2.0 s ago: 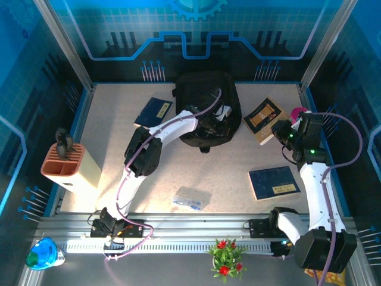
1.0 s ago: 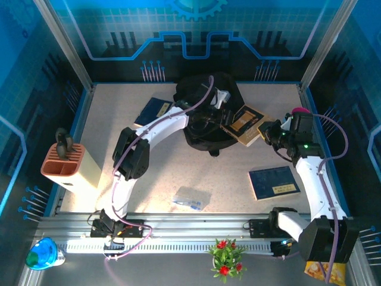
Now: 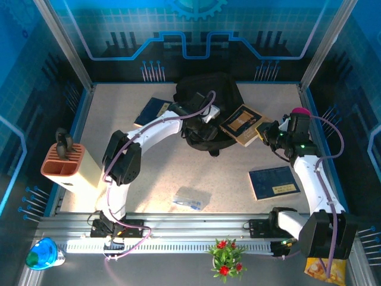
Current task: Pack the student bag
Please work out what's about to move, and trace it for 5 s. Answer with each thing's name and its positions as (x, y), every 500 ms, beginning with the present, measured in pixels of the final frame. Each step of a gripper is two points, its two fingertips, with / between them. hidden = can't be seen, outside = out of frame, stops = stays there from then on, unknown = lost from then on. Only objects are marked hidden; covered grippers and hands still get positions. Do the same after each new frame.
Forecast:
black backpack: (210, 111) (210, 112) (211, 112) (215, 115) (218, 117) (218, 117) (217, 119) stops
brown and black book: (245, 125) (243, 131) (241, 136) (237, 133) (231, 125) (224, 117) (215, 116) (212, 120) (211, 121) hidden hidden
robot's left gripper: (203, 127)/(212, 134) (206, 132)/(209, 134) (207, 116)/(208, 116) (218, 102)/(218, 102) (220, 103)/(221, 103) (221, 99)/(222, 99) (221, 102)/(221, 102) (219, 103)/(219, 103) (209, 108)/(210, 108) (188, 120)/(207, 124) (154, 119)/(173, 115)
robot's right gripper: (257, 128)/(258, 130) (256, 128)/(257, 130) (259, 133)/(260, 135) (247, 137)/(248, 139) (242, 127)/(243, 130) (233, 118)/(233, 121) (226, 119)/(226, 121) (219, 116)/(222, 123) (225, 127)/(233, 139) (239, 124)/(255, 135) (235, 124)/(251, 135)

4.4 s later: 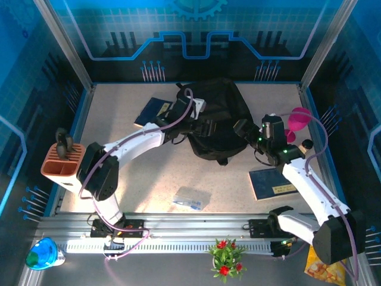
blue book with yellow label: (153, 114) (153, 115) (153, 116) (155, 125) (159, 146) (161, 155) (161, 155) (163, 155) (165, 155) stops
robot's left gripper: (196, 121)/(212, 126) (157, 117)/(176, 114) (152, 119)/(169, 113) (152, 130)/(166, 122) (161, 161)/(174, 148) (148, 146)/(164, 134) (140, 157)/(157, 148) (144, 166)/(158, 159) (152, 169)/(161, 164) (151, 166)/(161, 159) (153, 165)/(163, 159)
robot's right gripper: (239, 126)/(253, 138) (236, 124)/(252, 135) (234, 124)/(250, 135) (233, 127)/(248, 137) (221, 128)/(237, 137) (187, 137)/(204, 139) (170, 154)/(179, 154) (172, 160)/(178, 159) (177, 157)/(182, 157) stops

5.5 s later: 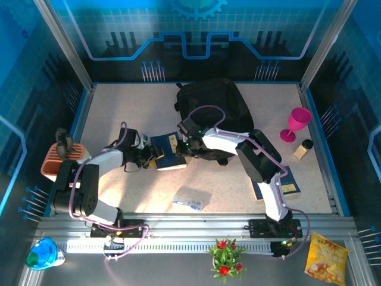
blue book with yellow label: (168, 151) (168, 150) (161, 135) (175, 118) (189, 110) (192, 107) (196, 110) (224, 109) (259, 116) (272, 123) (274, 125)
robot's left gripper: (157, 161)/(163, 155) (162, 157)/(164, 155) (156, 145)/(157, 144) (168, 122)/(169, 121) (191, 119)/(192, 117) (191, 115)/(192, 114) (191, 118)/(192, 114) (190, 128)/(201, 120) (224, 138)/(236, 141) (237, 140)/(244, 143) (237, 143)/(242, 145)
robot's right gripper: (179, 155)/(184, 155) (179, 154)/(184, 154) (182, 133)/(194, 134) (209, 123)/(222, 133) (208, 121)/(214, 135) (204, 115)/(206, 126) (203, 116)/(203, 117) (232, 113)/(233, 114) (269, 127)/(271, 128) (277, 133)/(279, 134) (277, 133)/(278, 134)

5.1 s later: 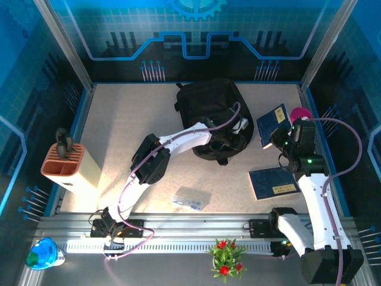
black backpack: (215, 119) (215, 119) (215, 119) (215, 119) (215, 121) (214, 122) (213, 121) (213, 121) (212, 121) (208, 122) (179, 120)
blue book with yellow label: (274, 126) (266, 130) (257, 134) (239, 134) (223, 131) (213, 122) (210, 123) (210, 124) hidden hidden hidden
robot's left gripper: (238, 143)/(242, 145) (237, 140)/(237, 140) (227, 111)/(227, 111) (230, 112)/(230, 112) (231, 107)/(232, 107) (230, 108)/(230, 108) (224, 105)/(224, 105) (220, 108)/(225, 107) (208, 121)/(219, 120) (195, 130)/(206, 128) (166, 134)/(177, 130)
robot's right gripper: (277, 133)/(278, 134) (276, 135)/(278, 136) (268, 138)/(269, 140) (244, 139)/(245, 140) (233, 136)/(234, 137) (221, 130)/(222, 131) (215, 128)/(221, 135) (231, 127)/(242, 137) (240, 129)/(255, 139) (233, 137)/(246, 143) (202, 131)/(213, 134)

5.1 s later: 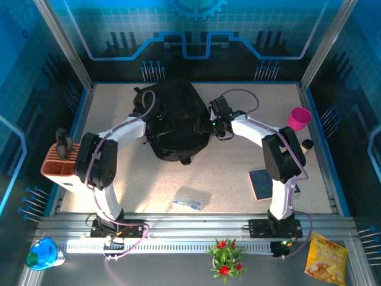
blue book with yellow label: (274, 183) (274, 183) (274, 183) (261, 174) (241, 164) (239, 163) (239, 163) (237, 162) (235, 159) (235, 160) (238, 157)
robot's left gripper: (161, 133)/(173, 128) (166, 126)/(184, 121) (181, 123)/(198, 120) (187, 126)/(204, 123) (197, 130)/(214, 129) (219, 141)/(233, 142) (222, 150)/(233, 150) (221, 155)/(229, 155) (220, 156)/(228, 156) (220, 156)/(228, 156) (224, 154)/(230, 153)
robot's right gripper: (198, 129)/(212, 132) (243, 148)/(260, 156) (260, 162)/(275, 174) (244, 152)/(258, 161) (225, 149)/(238, 155) (244, 154)/(257, 162) (250, 164)/(258, 169) (250, 166)/(254, 168) (247, 159)/(250, 161) stops

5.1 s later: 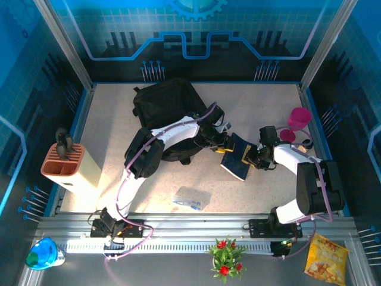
blue book with yellow label: (239, 157) (239, 155) (227, 143) (205, 121) (194, 114) (194, 111) (195, 108) (221, 106) (236, 115) (238, 118) (238, 121)
robot's left gripper: (227, 152)/(232, 151) (229, 152)/(232, 151) (222, 141)/(223, 141) (192, 122)/(193, 121) (185, 120)/(186, 119) (188, 115)/(188, 114) (188, 114)/(189, 113) (180, 122)/(190, 116) (189, 135)/(200, 135) (196, 141)/(203, 142) (198, 141)/(202, 142)
robot's right gripper: (247, 160)/(250, 163) (245, 160)/(249, 162) (243, 151)/(252, 158) (234, 136)/(244, 148) (218, 128)/(223, 141) (207, 119)/(210, 130) (203, 118)/(204, 121) (224, 118)/(225, 119) (244, 125)/(245, 126) (244, 127)/(244, 129) (243, 130)/(243, 131)

